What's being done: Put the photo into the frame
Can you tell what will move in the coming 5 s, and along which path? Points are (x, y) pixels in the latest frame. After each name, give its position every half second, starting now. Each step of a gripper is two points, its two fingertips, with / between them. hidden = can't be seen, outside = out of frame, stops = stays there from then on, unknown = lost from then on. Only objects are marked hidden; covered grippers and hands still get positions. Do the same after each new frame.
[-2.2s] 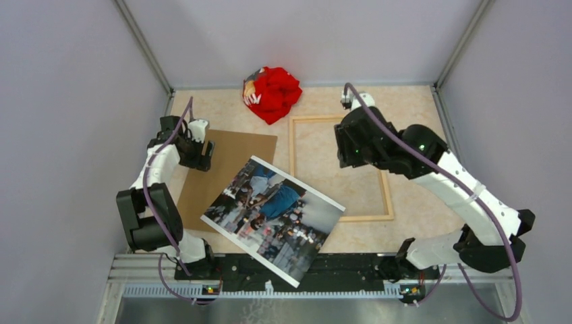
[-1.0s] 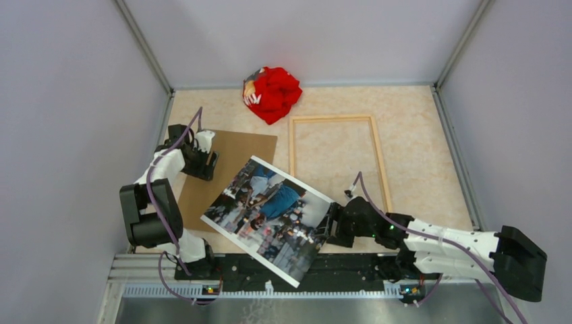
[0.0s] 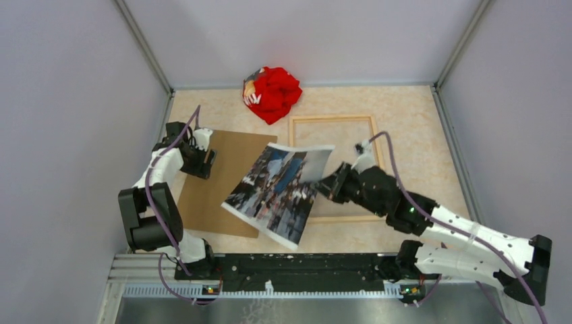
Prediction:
printed photo with white back: (279, 192) (329, 112) (320, 157) (326, 172) (328, 176) (331, 178) stops
robot's left gripper: (191, 170)/(209, 176) (189, 168)/(207, 174) (189, 168)/(207, 174) (190, 167)/(208, 173) (192, 167)/(209, 173) (201, 160)/(217, 165) (206, 163)/(223, 169) (206, 162)/(223, 169) (210, 162)/(226, 169) (210, 163)/(226, 170) (259, 177)/(270, 188)
robot's right gripper: (313, 183)/(313, 183) (328, 89)/(328, 89) (302, 163)/(302, 163) (308, 204)/(308, 204) (304, 227)/(304, 227) (318, 223)/(318, 222) (322, 223)/(328, 204) (319, 247)/(343, 231) (351, 231)/(375, 241) (336, 215)/(362, 224) (342, 182)/(365, 194)

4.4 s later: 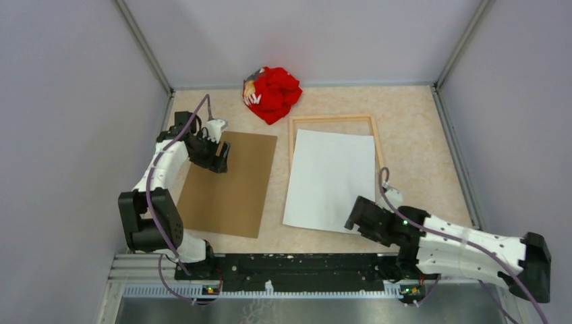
printed photo with white back: (332, 181) (332, 181) (332, 181) (333, 181) (335, 182) (336, 182) (338, 181) (338, 179) (334, 176) (330, 173) (323, 173)
robot's left gripper: (210, 163)/(226, 170) (242, 168)/(255, 179) (276, 191)/(287, 197) (285, 193)/(293, 195) (293, 193)/(293, 193) (295, 188)/(297, 188) (297, 183)/(302, 184) (300, 179)/(301, 180) (294, 176)/(294, 176) (291, 169)/(291, 169) (282, 170)/(282, 170)
robot's right gripper: (348, 222)/(373, 233) (335, 186)/(359, 197) (342, 182)/(366, 193) stops

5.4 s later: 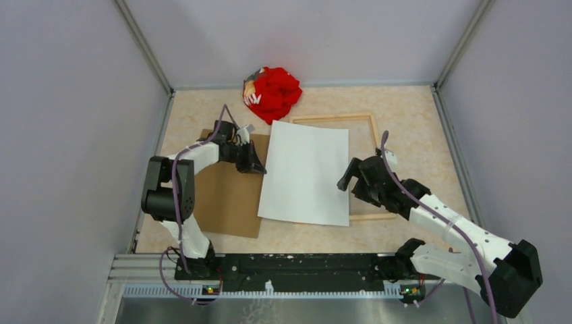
printed photo with white back: (307, 173) (311, 172) (314, 172) (317, 171) (317, 169) (313, 166) (318, 166) (329, 164) (337, 165) (342, 166) (341, 167)
robot's left gripper: (266, 171)/(266, 171) (271, 168)/(271, 168) (273, 170)/(282, 166) (280, 163)/(284, 161) (282, 154)/(282, 154) (272, 155)/(272, 155) (283, 151)/(283, 151) (295, 149)/(295, 149) (301, 151)/(301, 151) (308, 154)/(308, 154) (292, 150)/(309, 147)

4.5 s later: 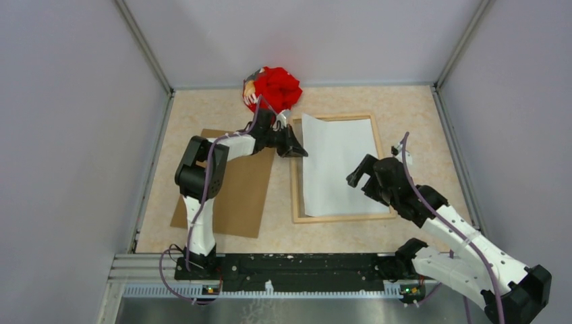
brown backing board: (227, 182) (227, 182) (227, 182) (227, 182) (227, 182) (224, 182) (222, 179) (220, 173) (220, 168) (231, 168) (274, 103)
robot's left gripper: (308, 154)/(308, 154) (291, 149)/(308, 147) (248, 135)/(267, 137) (176, 153)/(189, 157) (167, 172)/(177, 175) (177, 172)/(182, 173) (183, 171)/(184, 171) (184, 169)/(186, 169) (193, 166)/(195, 167) (201, 153)/(218, 160) (220, 107)/(236, 131)
robot's right gripper: (350, 176)/(372, 189) (349, 177)/(371, 189) (334, 173)/(358, 183) (261, 172)/(285, 175) (250, 177)/(273, 182) (244, 175)/(265, 183) (243, 170)/(262, 180) (239, 154)/(251, 166) (228, 155)/(238, 164) (252, 165)/(252, 165) (291, 103)/(291, 103)

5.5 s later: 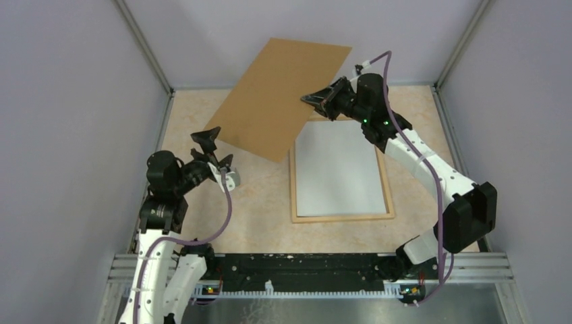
brown backing board: (278, 97) (281, 110) (279, 108) (278, 108) (276, 110) (271, 111) (269, 112) (269, 123) (270, 134) (271, 139) (273, 142)
robot's left gripper: (221, 128)/(232, 154) (222, 128)/(229, 149) (226, 138)/(231, 158) (229, 142)/(234, 159) (229, 134)/(234, 145) (231, 137)/(231, 137) (228, 129)/(228, 129) (229, 138)/(229, 138) (230, 144)/(230, 144) (229, 147)/(229, 147) (228, 151)/(228, 151)
robot's right gripper: (303, 97)/(303, 98) (302, 109)/(302, 109) (306, 107)/(306, 107) (308, 102)/(308, 102) (306, 112)/(306, 112) (300, 116)/(302, 122) (301, 109)/(318, 109) (317, 149)/(331, 123) (318, 157)/(327, 130) (317, 159)/(325, 132) (312, 161)/(317, 138)

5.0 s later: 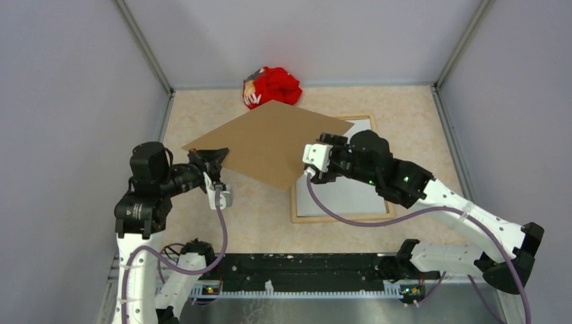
brown backing board: (273, 142) (275, 146) (287, 135) (308, 128) (318, 139) (338, 143) (346, 145) (347, 150) (346, 154) (344, 156) (343, 160)
robot's left gripper: (229, 150)/(229, 150) (229, 150)/(229, 150) (210, 92)/(228, 122) (183, 63)/(214, 90) (203, 103)/(226, 125) (214, 125)/(233, 144) (222, 130)/(239, 148) (227, 133)/(243, 151) stops
robot's right gripper: (311, 163)/(316, 140) (313, 147)/(313, 147) (307, 149)/(307, 149) (320, 110)/(320, 110) (336, 108)/(336, 108) (366, 119)/(366, 120) (379, 125)/(379, 125) (376, 131)/(376, 131) (374, 136)/(374, 136) (370, 137)/(370, 137) (369, 140)/(369, 140)

